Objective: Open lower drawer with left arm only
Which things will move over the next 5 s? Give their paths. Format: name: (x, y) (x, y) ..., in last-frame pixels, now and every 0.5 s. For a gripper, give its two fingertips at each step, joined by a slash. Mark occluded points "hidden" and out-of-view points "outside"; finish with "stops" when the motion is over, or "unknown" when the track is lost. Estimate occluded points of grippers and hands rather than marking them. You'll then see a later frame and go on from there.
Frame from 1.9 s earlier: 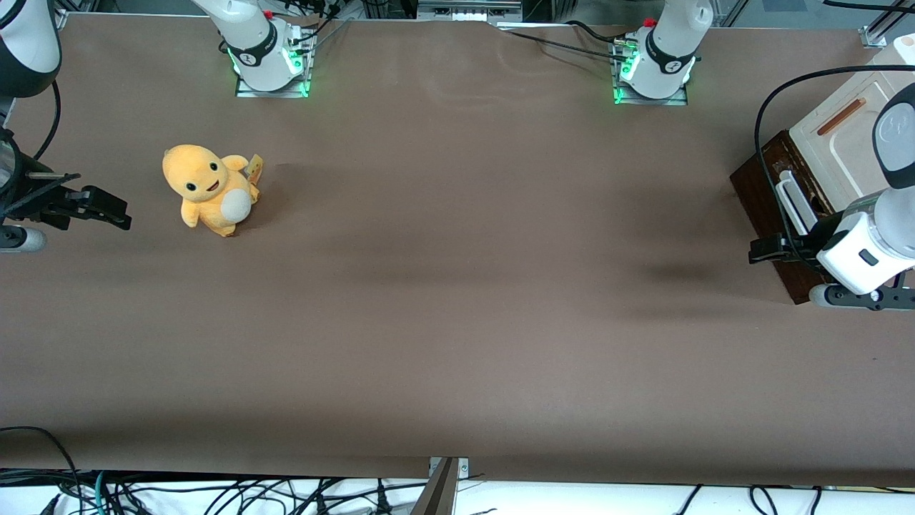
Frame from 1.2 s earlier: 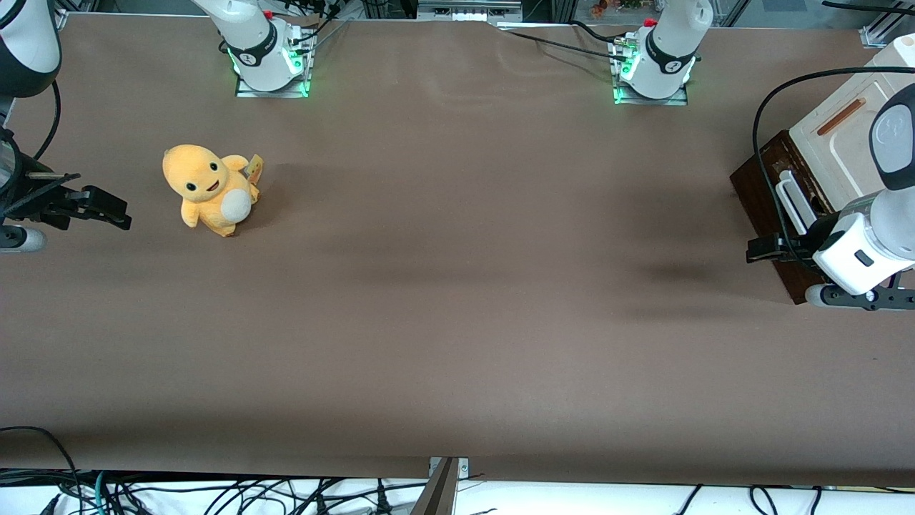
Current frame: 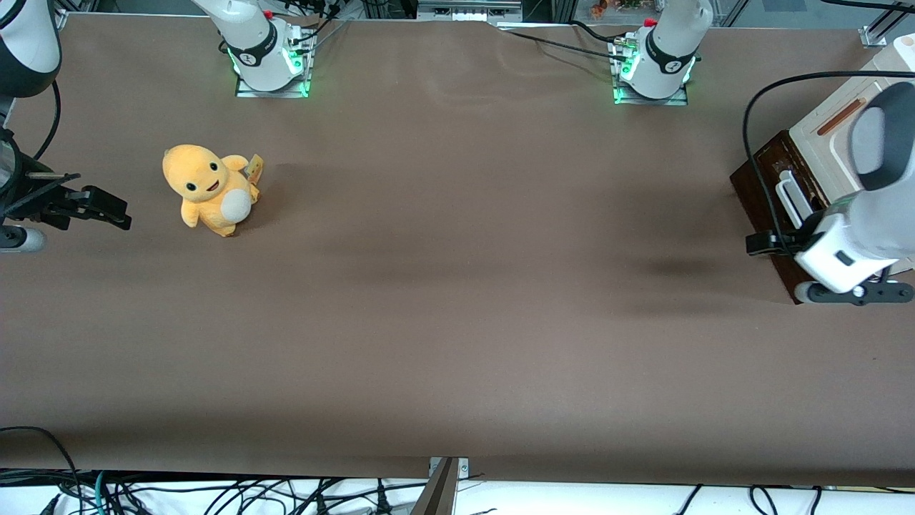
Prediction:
gripper: (752, 249)/(808, 248) (737, 242)/(796, 235) (741, 246)/(799, 232) (731, 248)/(780, 231) (734, 247)/(775, 229) (731, 242)/(766, 222) (735, 236)/(765, 217) (749, 236)/(777, 218) (760, 238)/(788, 220) (772, 239)/(800, 222) (780, 239)/(809, 223)

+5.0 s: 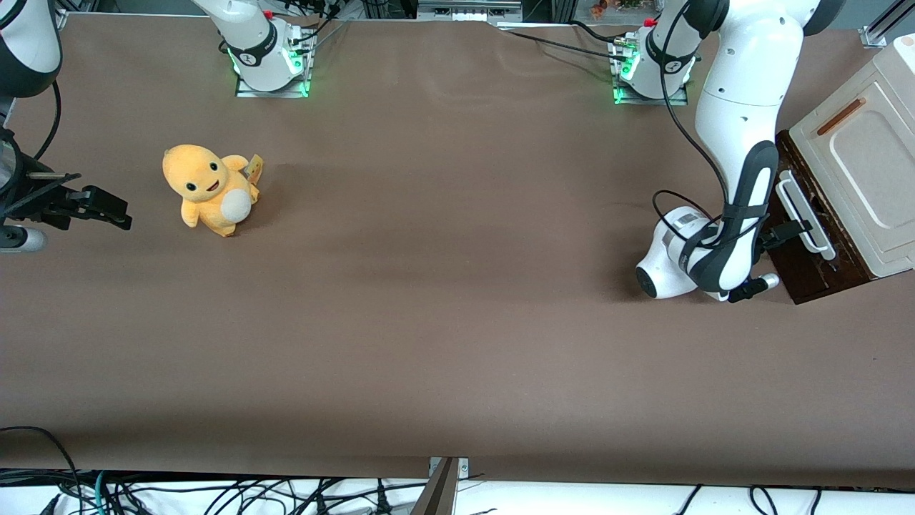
gripper: (779, 240)/(808, 224) (782, 237)/(811, 221) (785, 233)/(815, 217) (784, 232)/(813, 217) (790, 228)/(816, 214) (797, 224)/(818, 213) stops

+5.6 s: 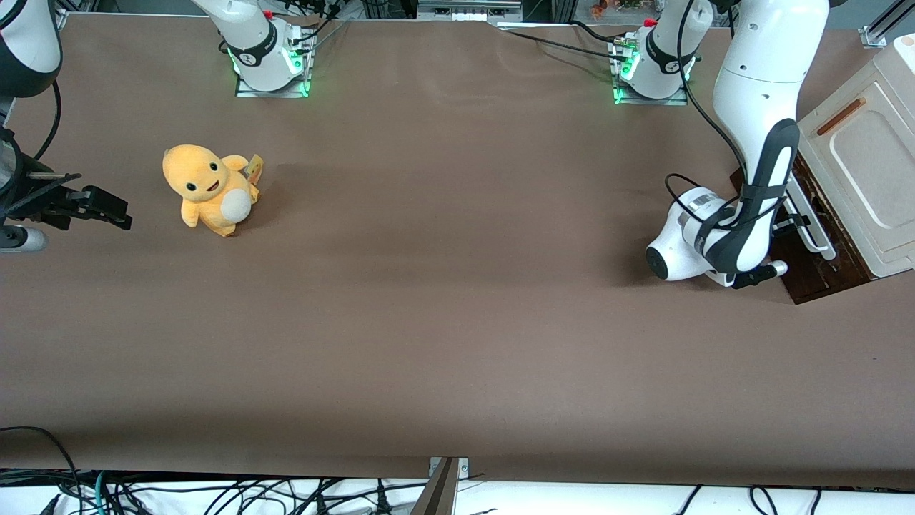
dark wooden drawer with white handle: (809, 215) (808, 215) (806, 215) (804, 215) (802, 215) (800, 216) (797, 215) (792, 212) stops
gripper: (801, 222)/(807, 219) (798, 222)/(805, 219) (794, 222)/(800, 219) (792, 222)/(799, 219) (789, 223)/(795, 220) (785, 224)/(791, 221) (781, 223)/(787, 220) (774, 220)/(780, 217) stops

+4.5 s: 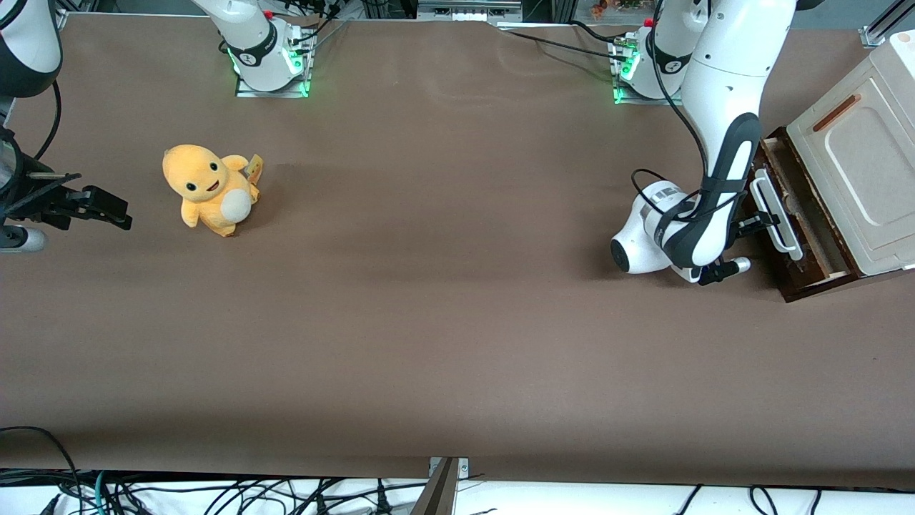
gripper: (771, 221)/(777, 218) (770, 221)/(776, 218) (768, 221)/(774, 218) (759, 217)/(765, 214) (758, 217)/(764, 214) (756, 217)/(763, 214) (753, 217)/(759, 214) (752, 218)/(758, 214) (748, 218)/(754, 215) (743, 216)/(751, 212) (724, 216)/(750, 202)

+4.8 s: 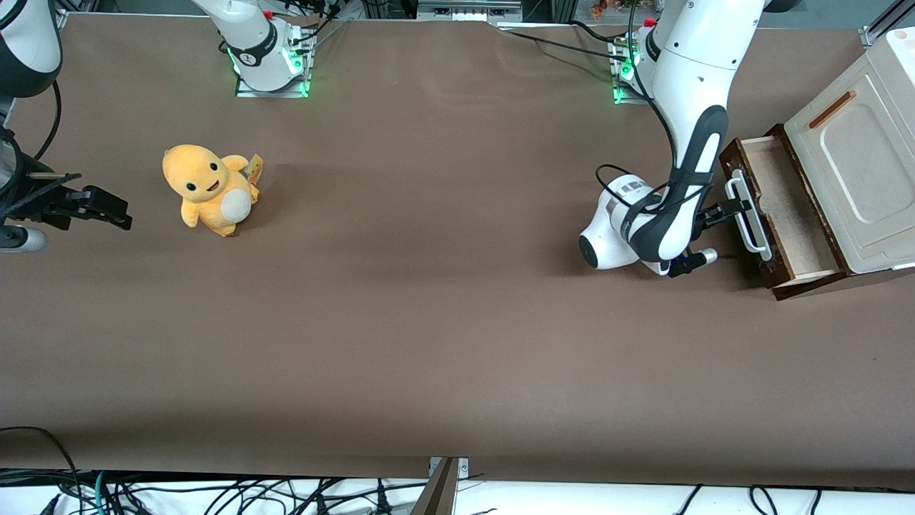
gripper: (729, 214)/(748, 204) (723, 220)/(750, 204) (707, 231)/(738, 211) (682, 242)/(717, 219) (679, 253)/(721, 232) (704, 266)/(752, 245) (727, 271)/(779, 256) (755, 284)/(806, 276) (757, 279)/(810, 280) (771, 269)/(826, 275) (774, 265)/(828, 270)

